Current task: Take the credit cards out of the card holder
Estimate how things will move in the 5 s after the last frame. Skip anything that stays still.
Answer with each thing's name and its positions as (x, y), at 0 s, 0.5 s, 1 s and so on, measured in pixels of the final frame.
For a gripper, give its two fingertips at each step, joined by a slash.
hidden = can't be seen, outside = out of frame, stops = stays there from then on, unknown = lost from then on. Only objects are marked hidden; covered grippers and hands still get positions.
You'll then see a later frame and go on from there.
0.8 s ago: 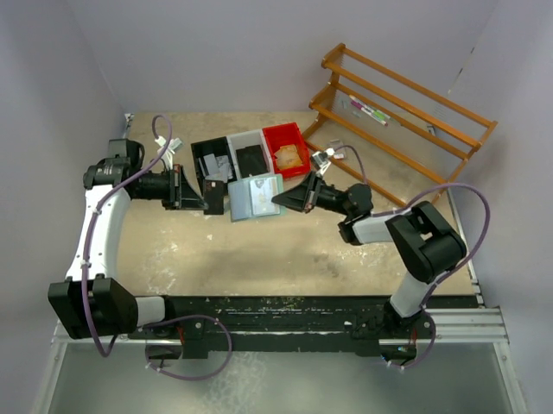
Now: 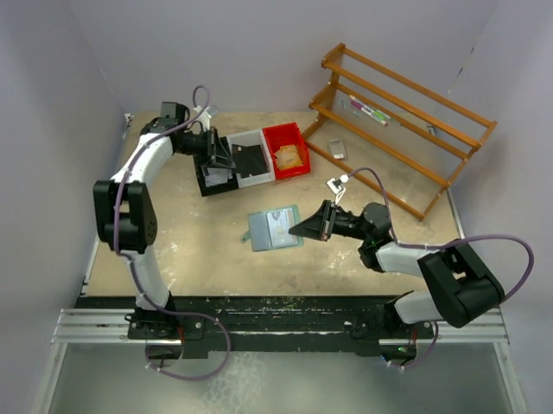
teal card holder: (275, 229) (273, 228) (258, 228) stops
robot's left gripper: (235, 166)/(236, 165) (243, 166)/(249, 164) (221, 157)/(238, 156) (167, 171)/(191, 175) (148, 188)/(178, 193) (159, 207)/(188, 212) (159, 220)/(189, 223) (156, 216)/(186, 218) (155, 219)/(186, 222) stops
robot's right gripper: (289, 229)/(289, 229) (288, 230)/(288, 230) (270, 225)/(270, 225) (262, 222)/(278, 220) (308, 189)/(339, 188) (364, 202)/(396, 213) (390, 207)/(421, 222) (384, 214)/(415, 227) (371, 213)/(405, 218) (367, 214)/(401, 217) (376, 212)/(409, 218)

